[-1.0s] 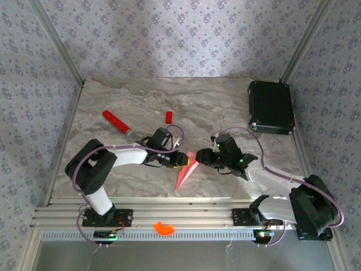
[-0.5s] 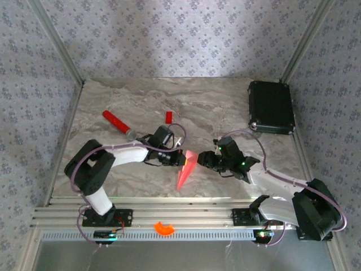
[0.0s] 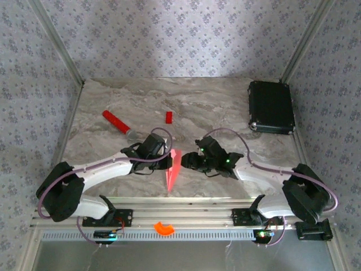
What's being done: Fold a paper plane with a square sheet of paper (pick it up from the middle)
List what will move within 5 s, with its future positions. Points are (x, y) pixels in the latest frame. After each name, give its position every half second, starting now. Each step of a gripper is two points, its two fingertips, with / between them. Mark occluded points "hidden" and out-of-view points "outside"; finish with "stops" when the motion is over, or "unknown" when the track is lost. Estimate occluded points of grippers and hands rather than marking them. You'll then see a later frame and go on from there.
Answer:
pink paper plane: (173, 168) (170, 172) (170, 171) (171, 171) (171, 170) (171, 170) (175, 167) (181, 166) (184, 166) (181, 166) (177, 167)
robot's left gripper: (171, 163)/(171, 163) (166, 167)/(170, 167) (163, 175)/(171, 175) (165, 177)/(171, 177) (167, 177)/(169, 177) (168, 177)/(169, 177) (172, 173)/(173, 173) (176, 172)/(180, 172) (176, 171)/(183, 171) (177, 172)/(179, 172) (172, 173)/(180, 173)
robot's right gripper: (182, 162)/(189, 164) (178, 167)/(179, 168) (177, 166)/(178, 166) (178, 166)/(178, 167) (178, 167)/(179, 167) (178, 167)/(182, 168) (199, 163)/(204, 165) (205, 163)/(211, 166) stops

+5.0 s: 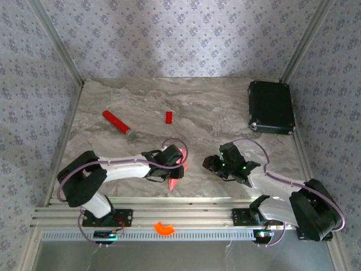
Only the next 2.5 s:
robot's left gripper: (172, 173)/(180, 172) (156, 165)/(168, 163) (138, 161)/(150, 156) (117, 155)/(129, 147) (92, 146)/(110, 135) (94, 140)/(112, 134)
robot's right gripper: (204, 164)/(210, 168) (211, 157)/(217, 161) (221, 148)/(229, 153) (235, 140)/(243, 145) (247, 133)/(257, 135) (242, 130)/(256, 130)

